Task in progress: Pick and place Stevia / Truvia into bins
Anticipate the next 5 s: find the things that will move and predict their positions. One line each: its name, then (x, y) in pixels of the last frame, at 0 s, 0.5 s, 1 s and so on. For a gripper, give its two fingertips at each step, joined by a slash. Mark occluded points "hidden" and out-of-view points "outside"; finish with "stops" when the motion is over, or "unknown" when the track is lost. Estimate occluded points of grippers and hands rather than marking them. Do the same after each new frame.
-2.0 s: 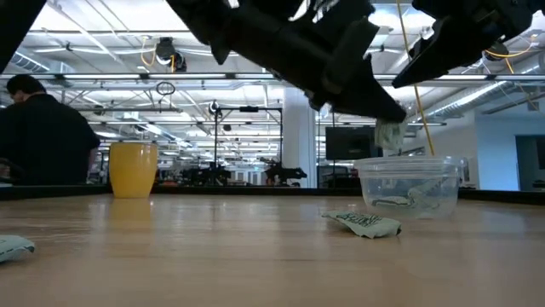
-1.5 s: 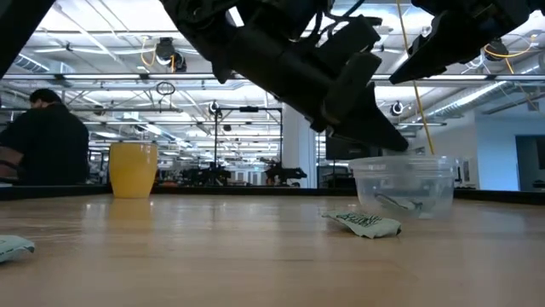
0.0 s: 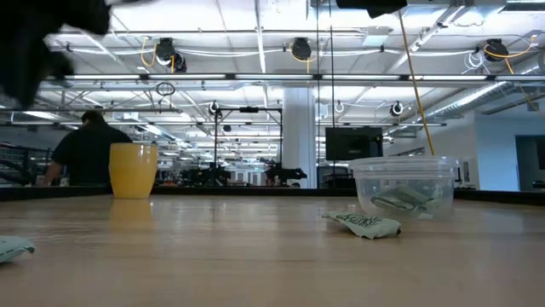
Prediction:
green sweetener packet: hidden hidden hidden hidden (300, 98) (383, 176) (403, 195) stops
robot's left gripper: (26, 107)/(13, 98) outside outside (70, 153)/(69, 153) (309, 80)/(309, 79) (390, 135)/(392, 135) (384, 133)/(385, 133) (310, 9)/(311, 7) outside outside outside
robot's right gripper: outside/(348, 3) (348, 8)/(339, 15) (353, 19)/(344, 25) (365, 23)/(355, 28) (448, 46)/(439, 55) (492, 88)/(482, 96) (503, 78)/(489, 90) outside outside outside outside

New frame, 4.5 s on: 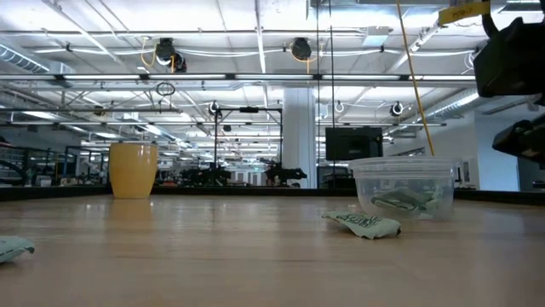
green sweetener packet: hidden hidden (449, 127) (397, 159) (411, 184) (411, 192) stops
green sweetener packet: (364, 224) (364, 224) (364, 224) (364, 224) (364, 224) (364, 224) (364, 224) (348, 186) (329, 139) (310, 91) (338, 114)
robot's left gripper: outside outside (230, 21)/(229, 17) (219, 32)/(218, 28) (218, 51)/(218, 48) (207, 35)/(206, 30) (200, 15)/(197, 10) (195, 9)/(192, 3) (195, 10)/(192, 4) (195, 9)/(192, 3) (199, 12)/(197, 7)
robot's right gripper: outside outside (402, 93)/(402, 93) (411, 144)/(411, 144) (408, 154)/(401, 153) (369, 72)/(359, 75) (358, 86)/(340, 88) (354, 187)/(339, 184) (370, 207)/(359, 205) (315, 108)/(315, 108) (394, 131)/(394, 131)

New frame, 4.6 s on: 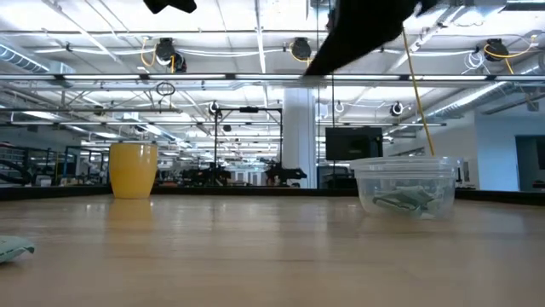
green sweetener packet: (307, 82) (346, 122) (386, 162) (410, 186) stops
green sweetener packet: (7, 248) (7, 248) (7, 248) (7, 248) (7, 248) (7, 248) (8, 247) (8, 246) (5, 245) (24, 234) (134, 161)
robot's left gripper: (195, 9)/(192, 3) (199, 12)/(197, 7) outside (77, 93)/(63, 84) (15, 178)/outside (39, 223)/outside (3, 229)/outside (12, 247)/outside (38, 243)/outside (35, 245)/outside (74, 230)/(65, 231)
robot's right gripper: (320, 79)/(320, 79) (409, 144)/(408, 144) (403, 152)/(398, 151) (357, 111)/(353, 115) (352, 106)/(348, 110) stops

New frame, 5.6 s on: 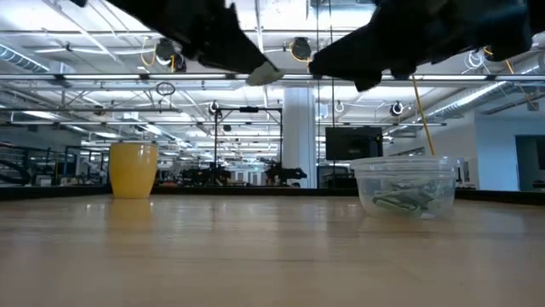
green sweetener packet: (265, 74) (296, 57) (339, 108) (404, 186) stops
robot's left gripper: (274, 73)/(275, 73) (297, 54)/(298, 54) (339, 71)/(341, 70) (401, 111)/(404, 111) (303, 35)/(305, 35) outside (133, 3)/outside (128, 24)/(123, 18) (117, 16)/(112, 10) (118, 54)/(113, 49) (118, 75)/(113, 72)
robot's right gripper: (325, 61)/(321, 68) (310, 76)/(312, 85) (387, 76)/(386, 83) (404, 70)/(402, 78) (410, 50)/(407, 58) (423, 44)/(418, 51) (426, 46)/(420, 52) (442, 51)/(436, 59) (448, 60)/(441, 68) (449, 69)/(443, 76) (454, 82)/(448, 89)

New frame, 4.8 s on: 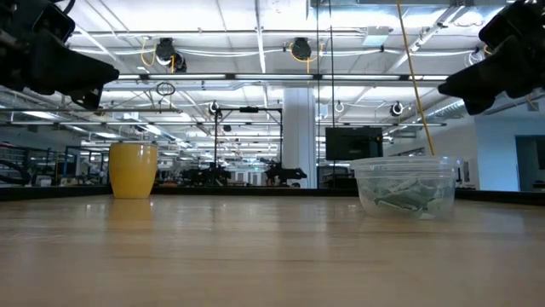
robot's left gripper: (116, 73)/(112, 70) (119, 81)/(115, 78) stops
robot's right gripper: (451, 74)/(444, 81) (456, 89)/(450, 95) (475, 62)/(462, 71) (475, 51)/(462, 61) stops

